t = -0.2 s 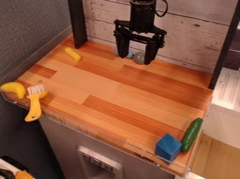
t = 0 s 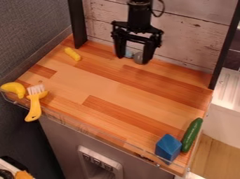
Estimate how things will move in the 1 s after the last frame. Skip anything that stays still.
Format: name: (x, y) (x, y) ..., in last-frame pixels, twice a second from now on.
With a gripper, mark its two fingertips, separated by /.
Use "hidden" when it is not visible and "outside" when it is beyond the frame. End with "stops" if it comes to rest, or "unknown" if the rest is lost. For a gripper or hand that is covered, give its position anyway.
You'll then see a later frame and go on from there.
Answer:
robot gripper: (120, 57)/(145, 63) (79, 54)/(106, 52) (51, 52)/(75, 44)

